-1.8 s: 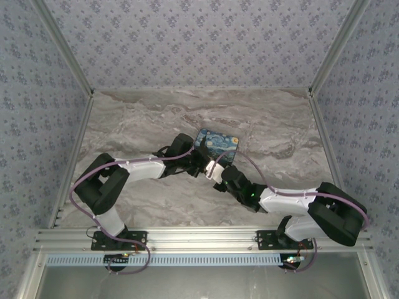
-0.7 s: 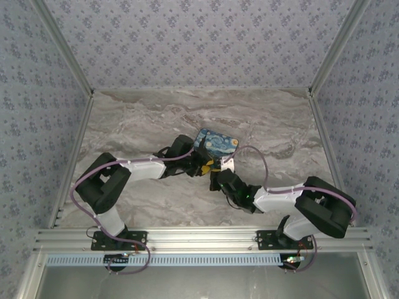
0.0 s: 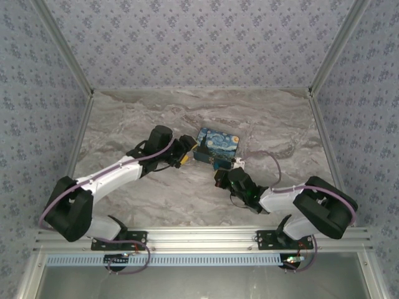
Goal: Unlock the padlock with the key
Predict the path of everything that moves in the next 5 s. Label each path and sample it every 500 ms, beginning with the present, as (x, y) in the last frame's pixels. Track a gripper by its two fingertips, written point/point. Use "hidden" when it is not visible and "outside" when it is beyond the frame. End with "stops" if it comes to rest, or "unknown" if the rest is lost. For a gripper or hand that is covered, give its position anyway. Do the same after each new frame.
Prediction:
robot's left gripper: (188, 157)/(196, 145) (182, 158)/(191, 146) (176, 154)/(187, 143) (190, 144)/(202, 137) (191, 152)/(202, 145) (186, 162)/(197, 154) stops
robot's right gripper: (217, 172)/(217, 172) (223, 170)/(225, 172) (229, 170)/(238, 176) (237, 162)/(249, 171) (227, 152)/(238, 161) (227, 149)/(239, 154) (217, 162)/(228, 163) (211, 160)/(219, 160) (212, 161)/(218, 161) (216, 162)/(219, 163) (218, 163)/(219, 163)

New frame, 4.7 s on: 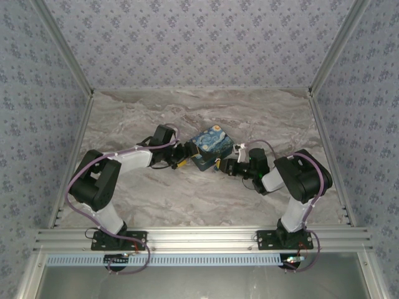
Starry Night patterned box: (211, 148) (211, 147) (211, 147) (210, 146) (207, 142) (203, 140) stops
small blue padlock: (217, 166) (218, 164) (219, 163) (223, 156) (231, 154) (229, 171) (221, 191) (219, 192) stops
small metal key: (214, 171) (215, 169) (216, 168) (220, 161) (228, 159) (227, 177) (221, 198) stops
robot's left gripper: (186, 162)/(197, 154) (186, 162)/(197, 154) (186, 162)/(197, 154) (186, 161)/(197, 153) (179, 155)/(190, 147) (170, 143)/(183, 135) (140, 134)/(158, 126) (135, 138)/(154, 129) (124, 137)/(145, 129) (102, 143)/(128, 137) (105, 153)/(130, 149)
robot's right gripper: (217, 163)/(219, 163) (220, 163)/(220, 163) (222, 160)/(222, 160) (225, 153)/(226, 154) (233, 152)/(233, 152) (230, 167)/(231, 167) (221, 188)/(221, 188) (217, 188)/(220, 188) (228, 168)/(235, 168) (257, 151)/(276, 154) (263, 158)/(286, 157)

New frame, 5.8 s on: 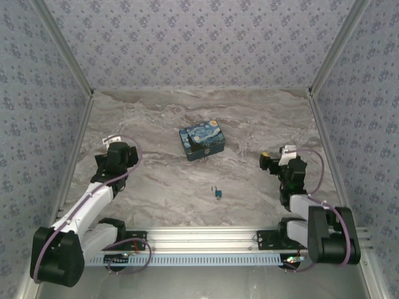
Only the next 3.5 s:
robot's left gripper: (105, 155)/(128, 149) (107, 154)/(130, 149) (120, 147)/(141, 147) (121, 143)/(143, 143) (121, 143)/(143, 143) (110, 144)/(132, 142) (113, 141)/(134, 139) (115, 142)/(135, 140)
robot's right gripper: (265, 153)/(286, 153) (261, 147)/(282, 146) (265, 144)/(285, 146) (265, 144)/(286, 145) (267, 145)/(288, 146) (264, 142)/(285, 143) stops

